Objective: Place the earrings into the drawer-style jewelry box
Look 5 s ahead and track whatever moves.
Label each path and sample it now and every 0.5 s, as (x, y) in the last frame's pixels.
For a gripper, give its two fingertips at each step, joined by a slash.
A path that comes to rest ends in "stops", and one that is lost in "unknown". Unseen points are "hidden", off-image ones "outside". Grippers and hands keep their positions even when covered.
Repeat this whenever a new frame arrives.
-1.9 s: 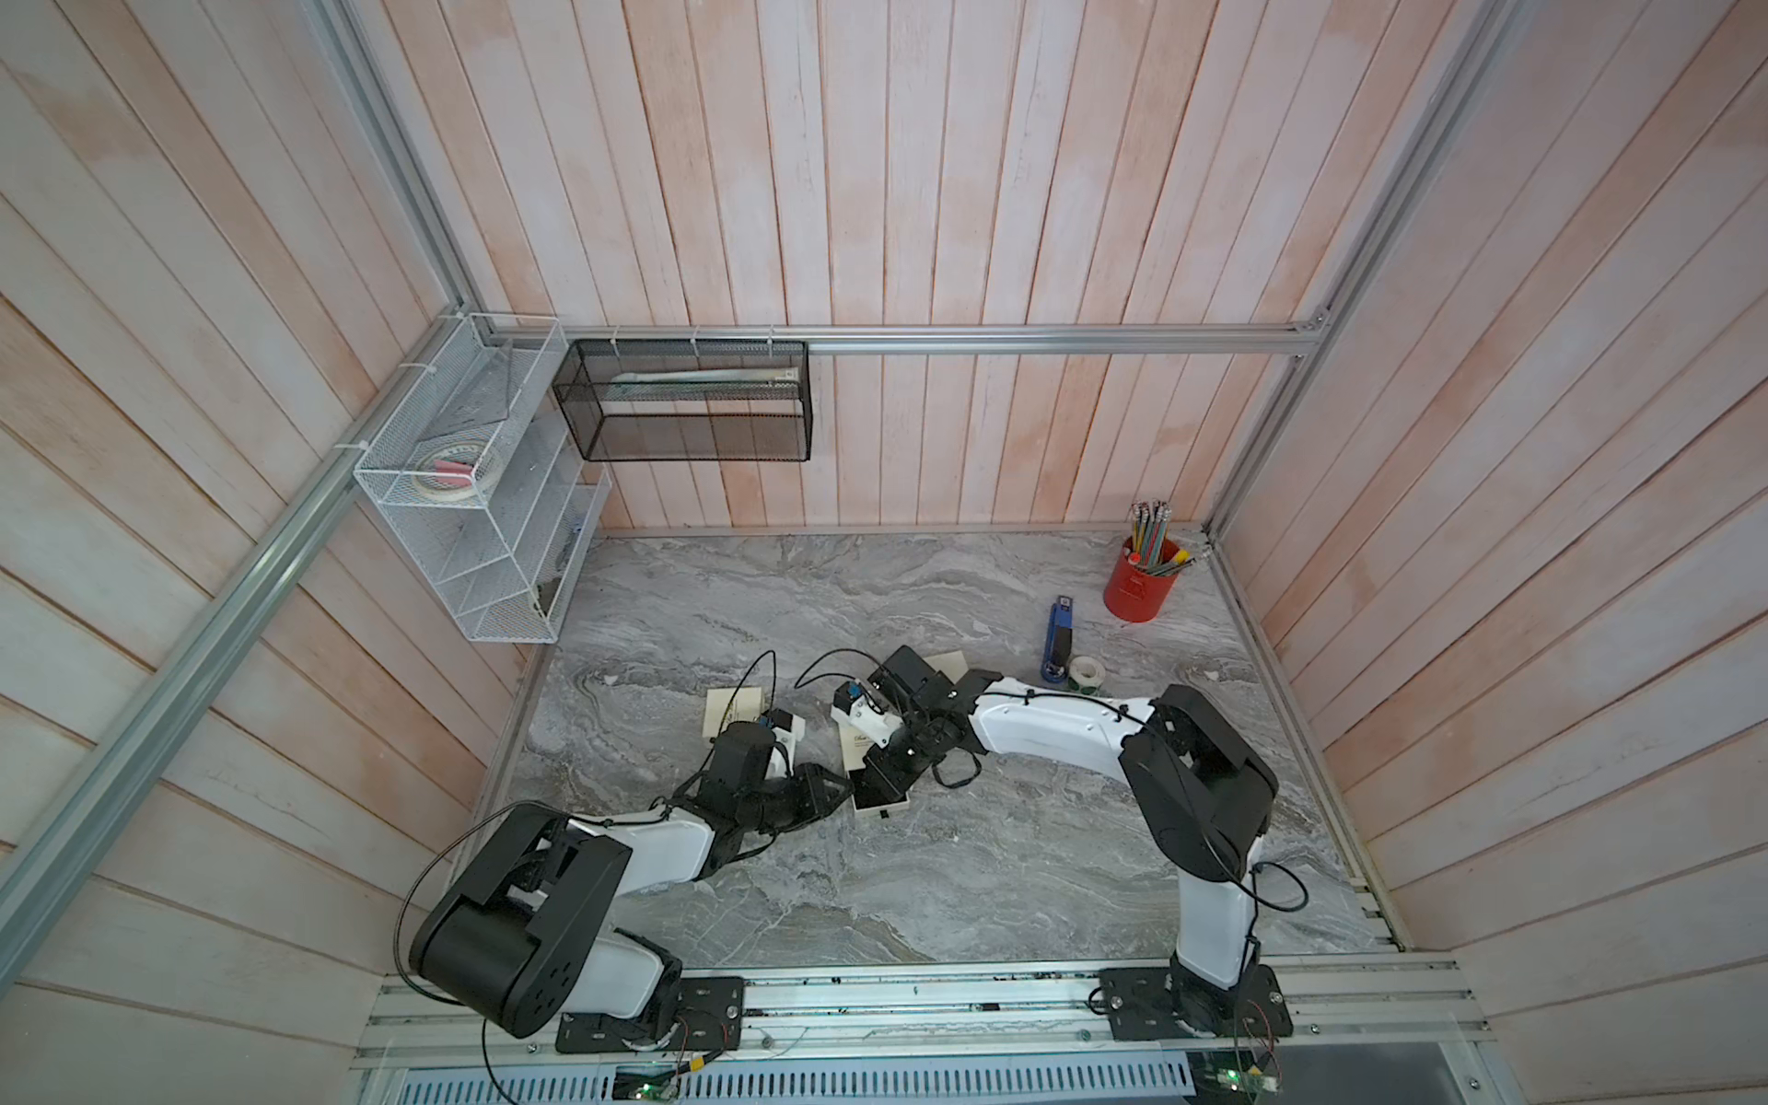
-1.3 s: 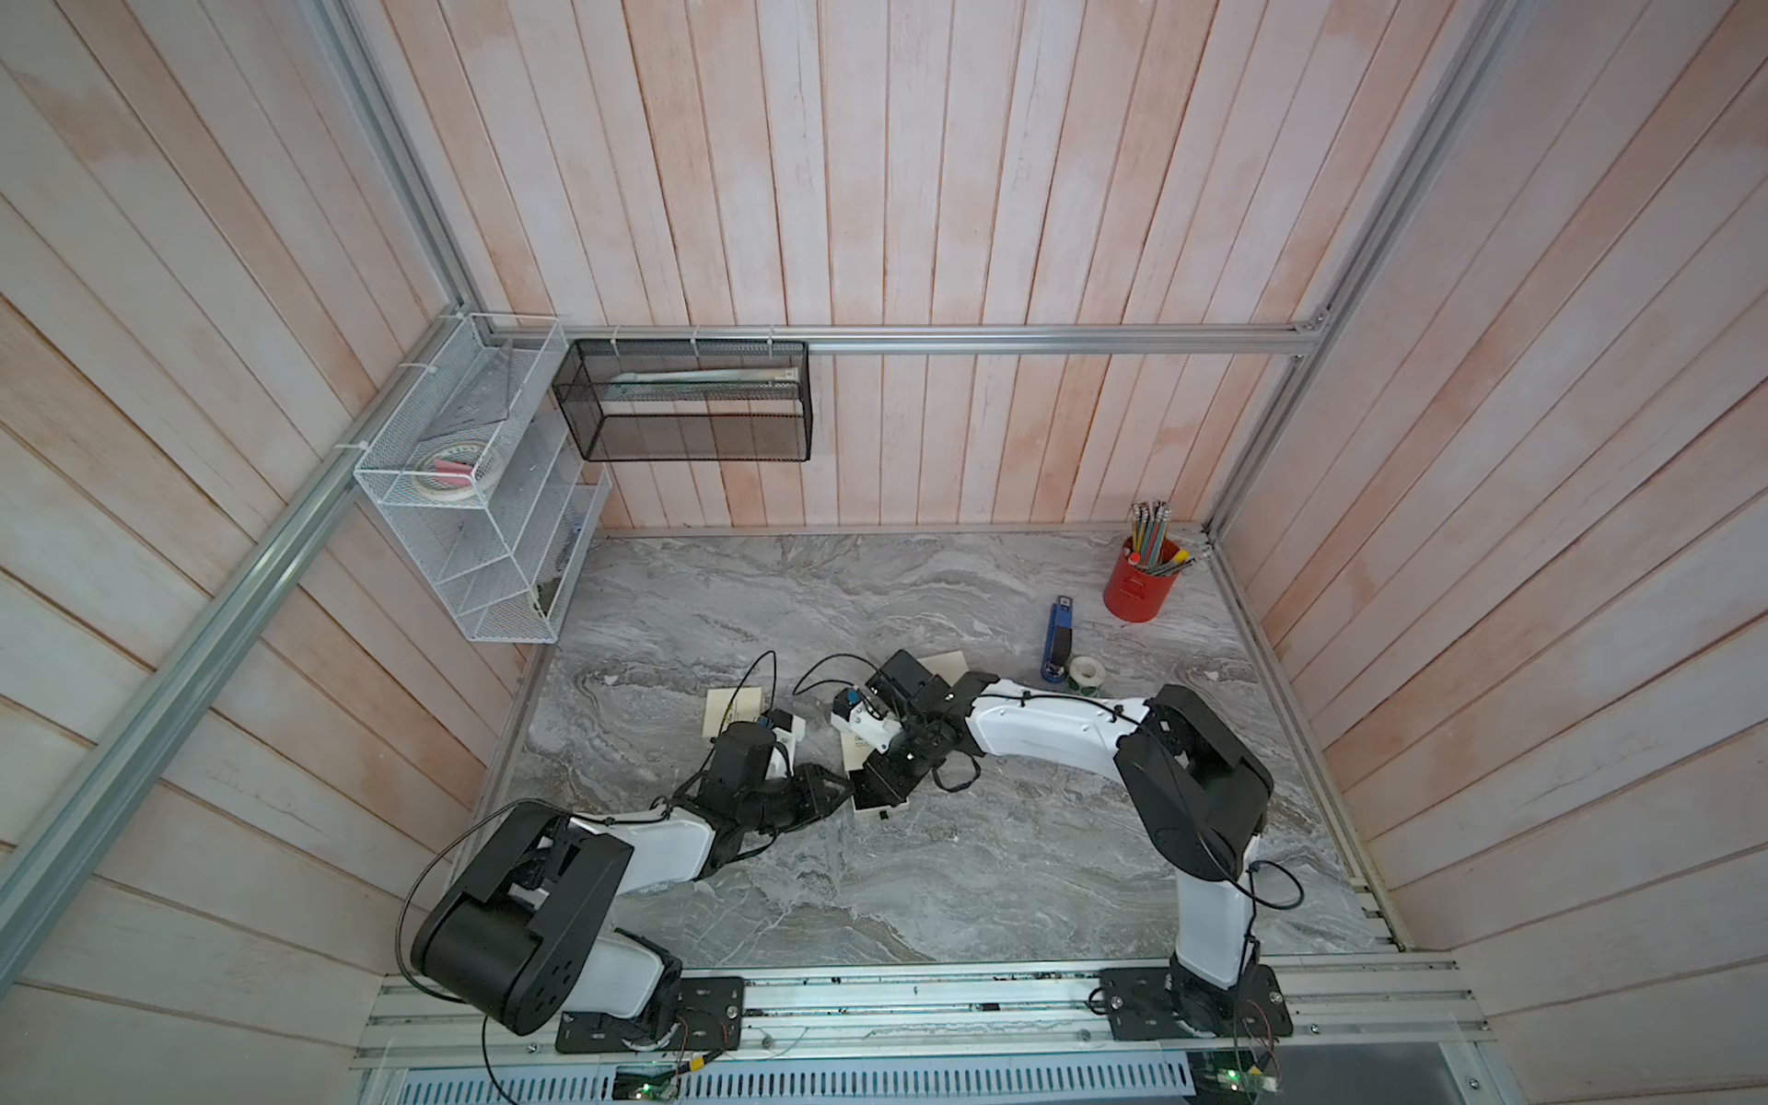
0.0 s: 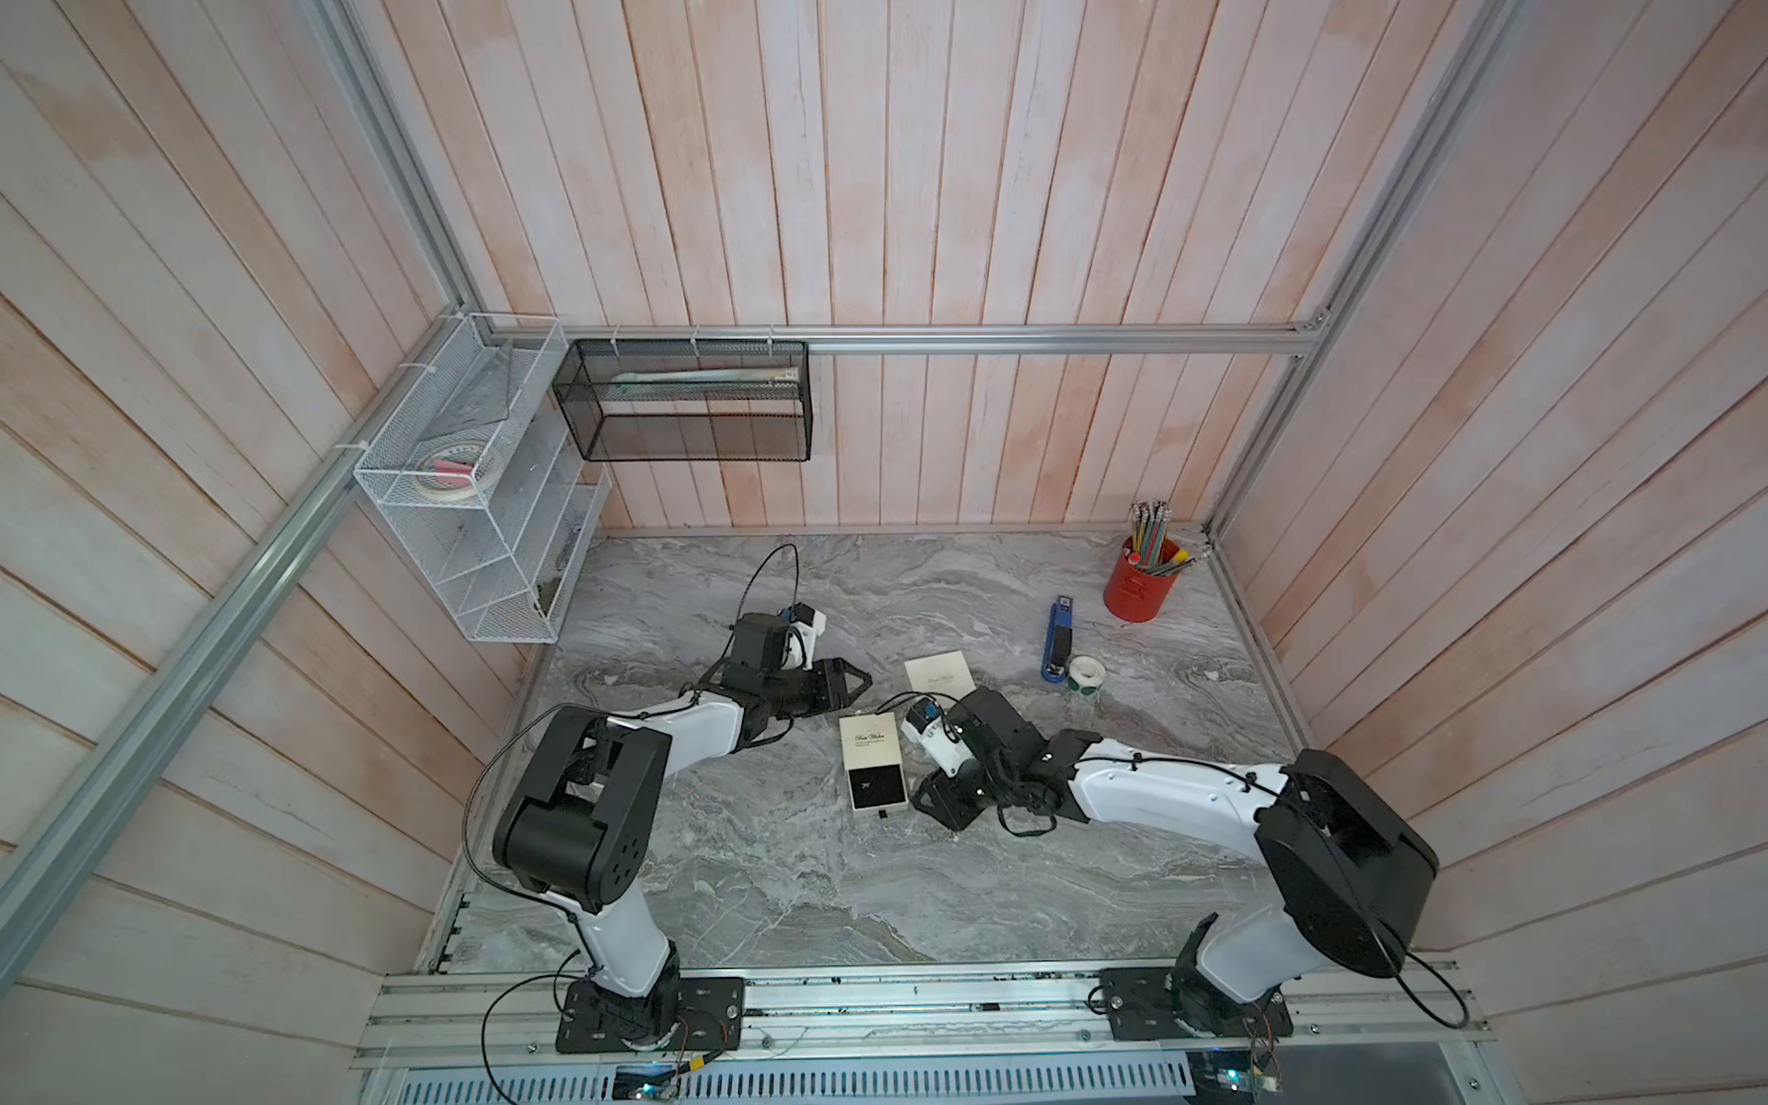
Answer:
robot's left gripper: (847, 688)/(871, 681) (857, 701)/(882, 694) (847, 734)/(872, 726) (831, 741)/(866, 735) (828, 732)/(865, 728) (826, 731)/(862, 727) (819, 747)/(856, 742) (822, 749)/(855, 744) (819, 755)/(849, 751) (819, 756)/(849, 751) (819, 726)/(854, 720)
robot's right gripper: (915, 803)/(931, 789) (902, 818)/(923, 798) (909, 800)/(930, 784) (917, 780)/(942, 766) (903, 760)/(926, 750) (906, 768)/(928, 758) (900, 734)/(925, 724) (910, 749)/(929, 743) (920, 748)/(935, 743) (932, 755)/(944, 751) (934, 737)/(957, 729)

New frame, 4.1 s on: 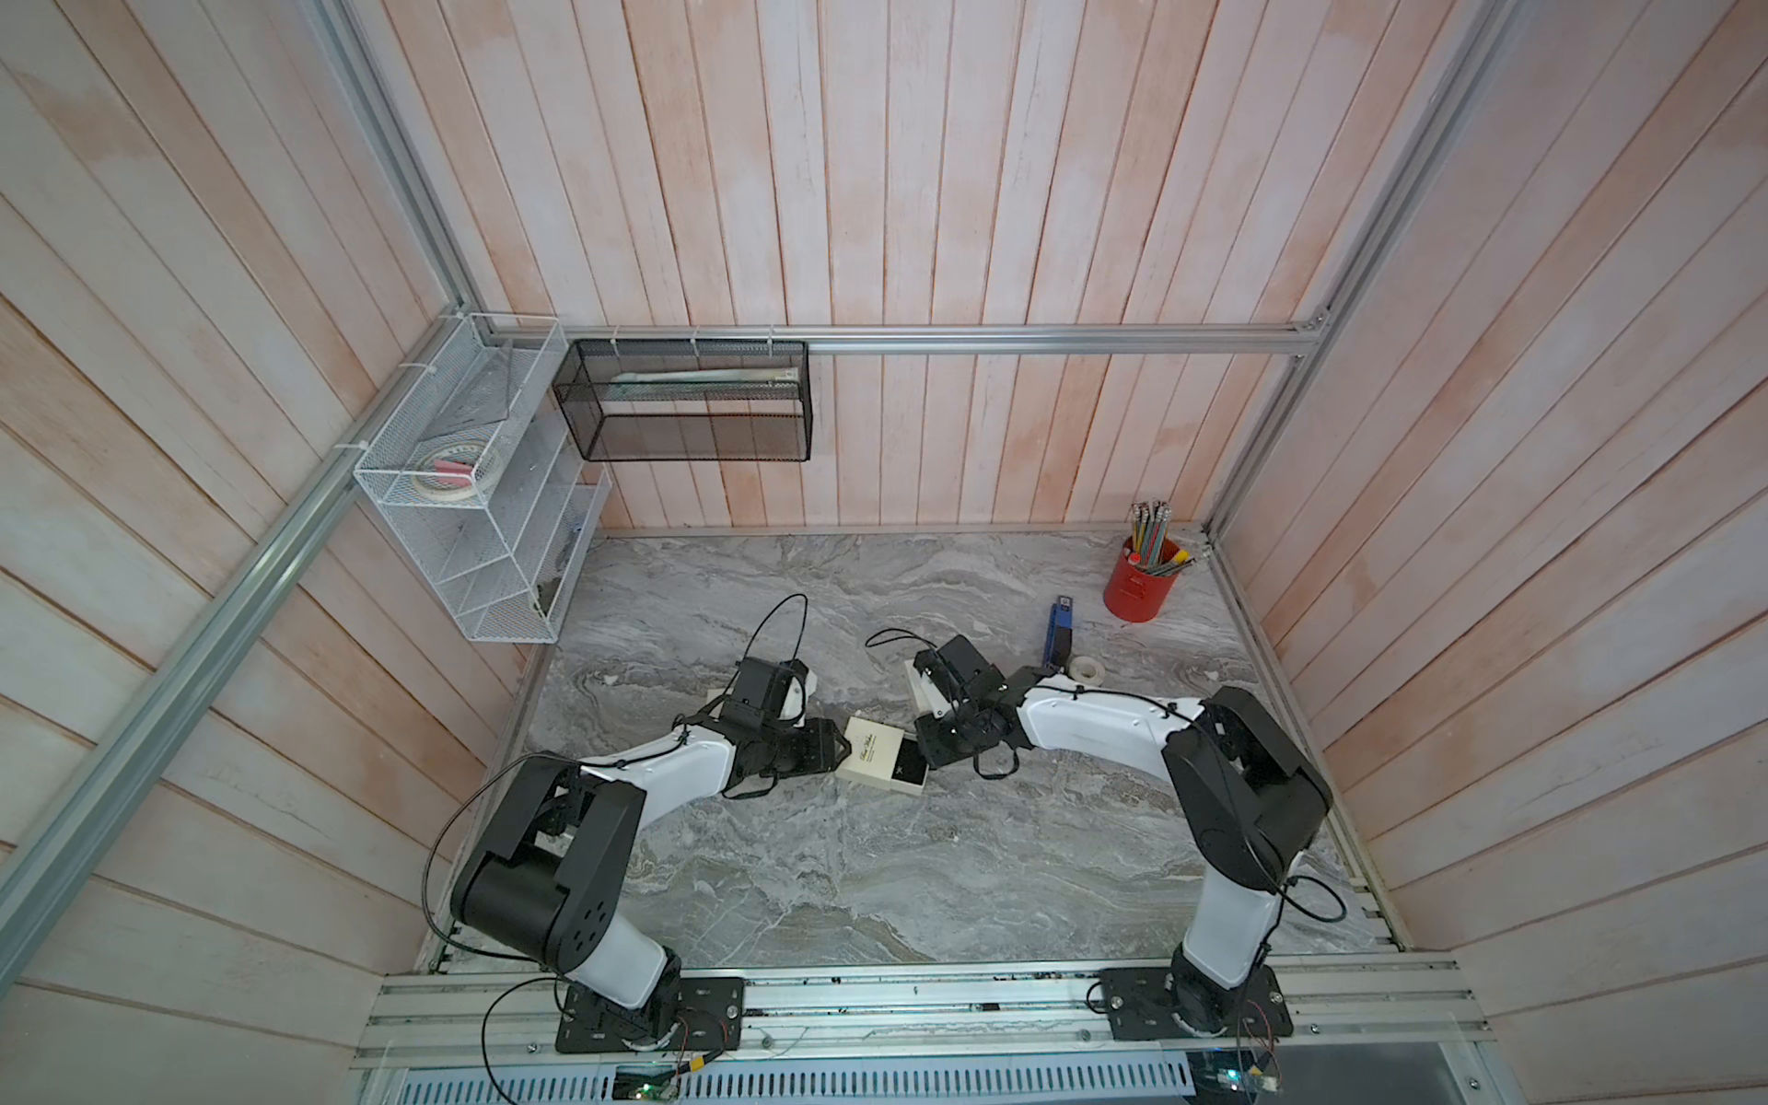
robot's left gripper: (819, 755)/(849, 751) (820, 756)/(849, 751) (822, 706)/(859, 701) (882, 725)/(920, 727) (907, 702)/(945, 705) (878, 703)/(917, 702) (868, 707)/(912, 705) (867, 708)/(911, 706) (867, 707)/(911, 705) (852, 707)/(897, 704) (858, 720)/(889, 718)
robot's right gripper: (922, 749)/(937, 744) (931, 755)/(945, 751) (944, 722)/(970, 715) (1020, 718)/(1038, 719) (999, 728)/(1012, 728) (971, 730)/(982, 728) (958, 746)/(966, 744) (960, 755)/(967, 753) (963, 754)/(964, 754) (967, 747)/(967, 747) (929, 740)/(929, 740)

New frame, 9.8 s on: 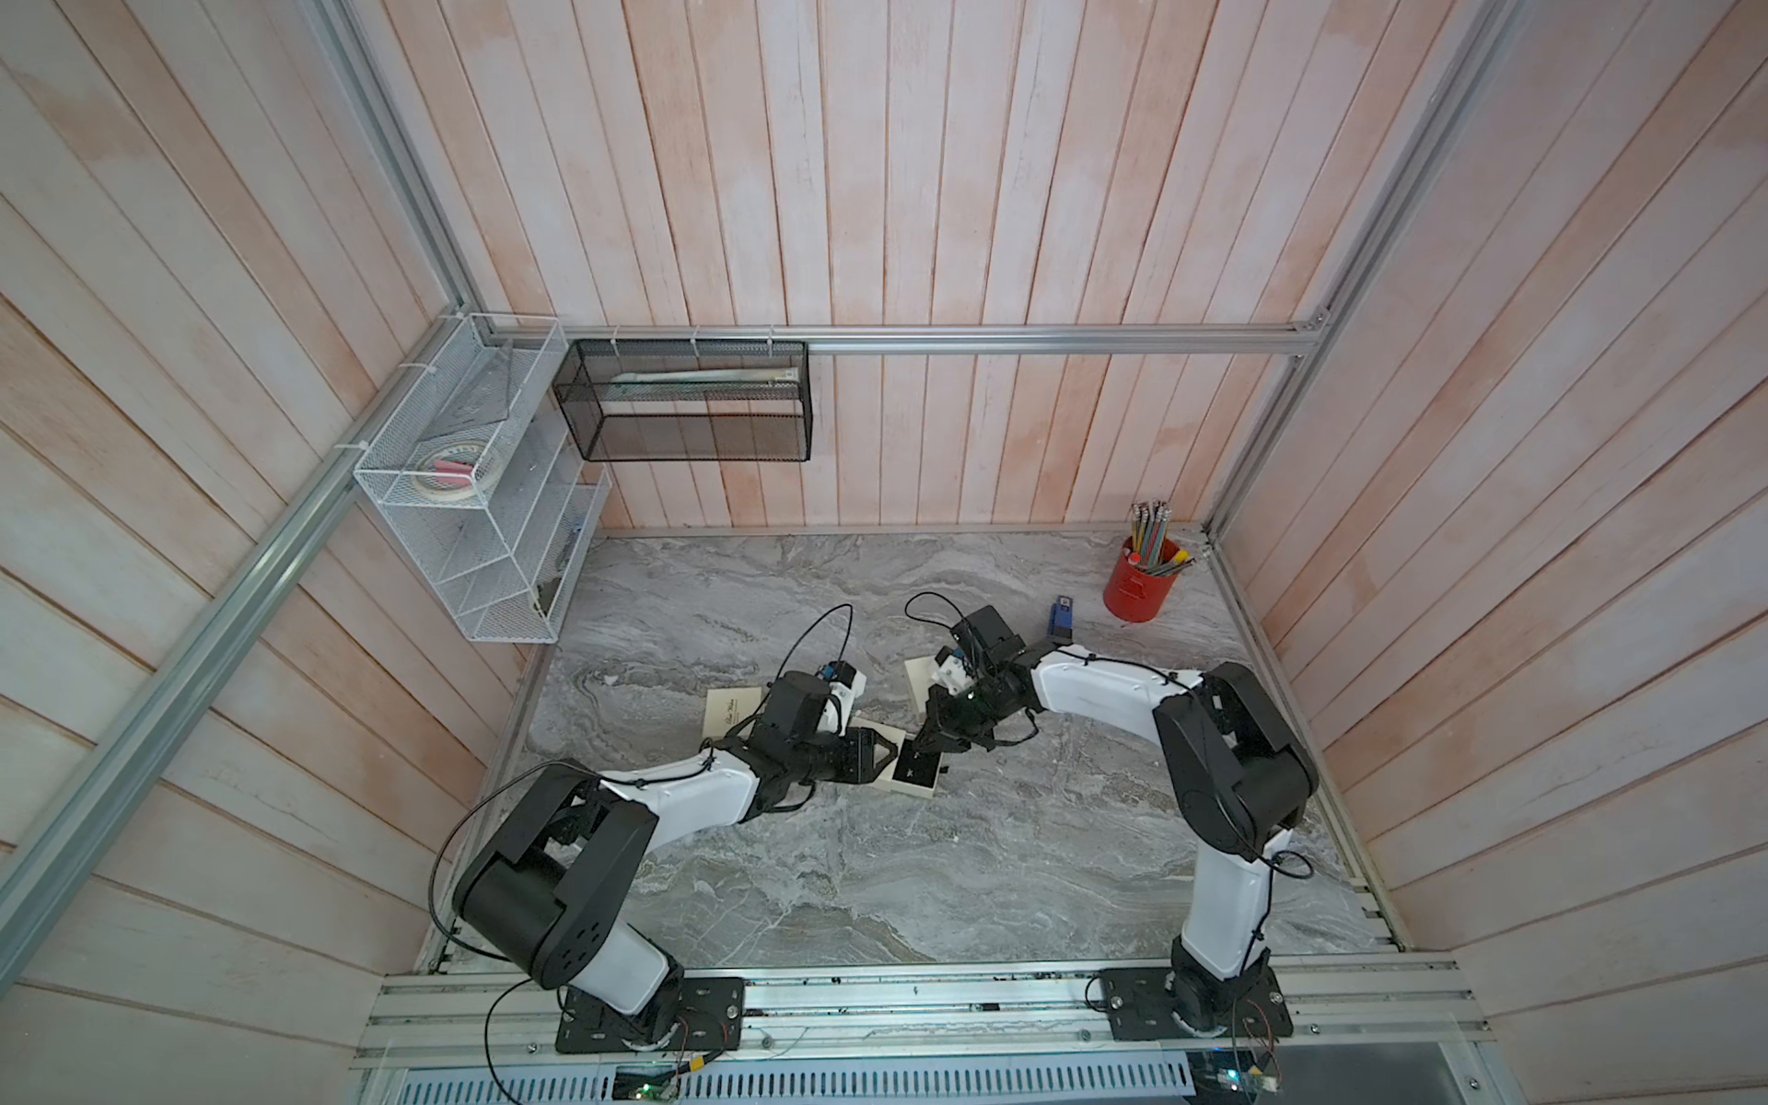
cream drawer-style jewelry box: (889, 760) (889, 759) (889, 758) (889, 757) (888, 758) (879, 762) (867, 760) (848, 751) hidden hidden hidden
robot's left gripper: (874, 752)/(896, 753) (874, 752)/(896, 753) (858, 716)/(891, 718) (826, 718)/(870, 712) (843, 746)/(878, 740) (852, 749)/(883, 743) (836, 727)/(871, 717) (778, 722)/(817, 709) (756, 724)/(798, 708) (756, 724)/(799, 707) (858, 693)/(900, 687)
robot's right gripper: (915, 748)/(915, 748) (921, 755)/(921, 755) (944, 722)/(947, 722) (956, 755)/(961, 755) (937, 775)/(941, 774) (911, 786)/(915, 786) (899, 779)/(909, 777) (874, 778)/(885, 774) (819, 732)/(829, 728) (864, 712)/(877, 709) (969, 668)/(996, 674)

